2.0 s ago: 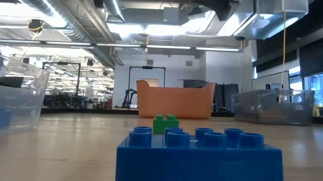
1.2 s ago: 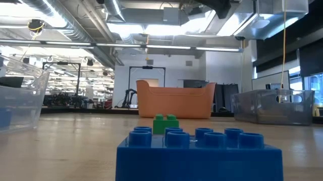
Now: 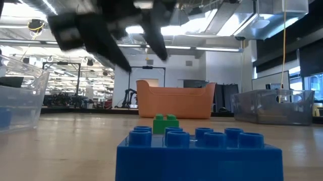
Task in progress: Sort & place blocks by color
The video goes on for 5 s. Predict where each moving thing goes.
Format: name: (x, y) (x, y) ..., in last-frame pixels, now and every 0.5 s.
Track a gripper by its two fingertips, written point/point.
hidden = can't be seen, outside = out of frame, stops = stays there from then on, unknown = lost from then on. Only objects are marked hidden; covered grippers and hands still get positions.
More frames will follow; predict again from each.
green toy block: (166, 125) (166, 125) (166, 125) (158, 122) (150, 120) (143, 97) (140, 53) hidden hidden hidden (159, 40)
robot's left gripper: (164, 61)/(133, 72) (189, 104)/(156, 119) (173, 115)/(139, 123) (181, 124)/(147, 133) (170, 130)/(150, 135) (125, 104)/(113, 102) (140, 48)/(139, 43) outside outside outside (162, 53)/(165, 50)

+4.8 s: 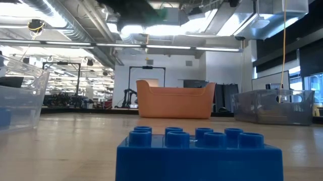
green toy block: (154, 16) (167, 77) hidden hidden hidden hidden hidden hidden hidden hidden hidden
robot's left gripper: (154, 20)/(156, 14) (163, 78)/(167, 78) (155, 87)/(163, 88) (160, 51)/(168, 43) outside outside outside outside outside stops
robot's right gripper: outside outside outside outside outside outside outside outside/(196, 26) (266, 7)/(192, 69) (305, 128)/(198, 122) (251, 158)/(207, 136)

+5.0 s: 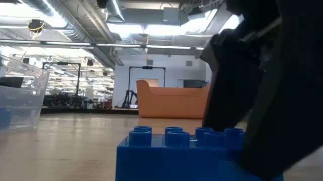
blue toy block: (199, 158) (199, 158) (194, 156) (253, 132) (243, 67) (181, 6) (168, 2) (162, 5) (156, 7) (156, 7) (148, 10)
robot's left gripper: outside outside outside outside outside outside (147, 5)/outside (156, 9)/outside (157, 15)/outside (156, 14)/outside (155, 11)/outside
robot's right gripper: (251, 158)/(207, 136) (261, 180)/(215, 152) outside/(217, 161) (301, 158)/(272, 143) (274, 67)/(263, 78) outside/(173, 11) outside/(167, 11) (167, 7)/(169, 20) (158, 8)/(161, 22) (159, 9)/(162, 22) (160, 3)/(162, 20)

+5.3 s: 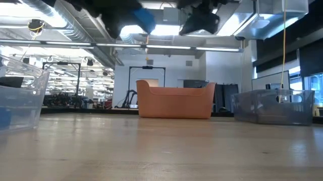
blue toy block: (136, 16) hidden hidden hidden hidden hidden hidden hidden (2, 120) stops
robot's left gripper: (144, 21)/(141, 11) (120, 5)/outside outside outside outside outside outside outside outside outside outside
robot's right gripper: (177, 7)/(179, 32) (231, 29)/(229, 52) outside/(209, 15) outside/(206, 17) stops

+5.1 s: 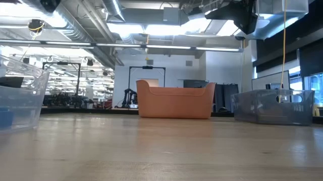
robot's left gripper: outside outside (83, 7)/(83, 7) (85, 23)/(85, 23) (83, 48)/(83, 48) stops
robot's right gripper: outside/(206, 17) outside/(206, 18) outside/(207, 18) outside/(207, 18) outside/(207, 18) outside/(207, 20) (223, 13)/(223, 14) (252, 10)/(251, 10) (265, 17)/(265, 17) (265, 20)/(265, 20) (255, 44)/(255, 44)

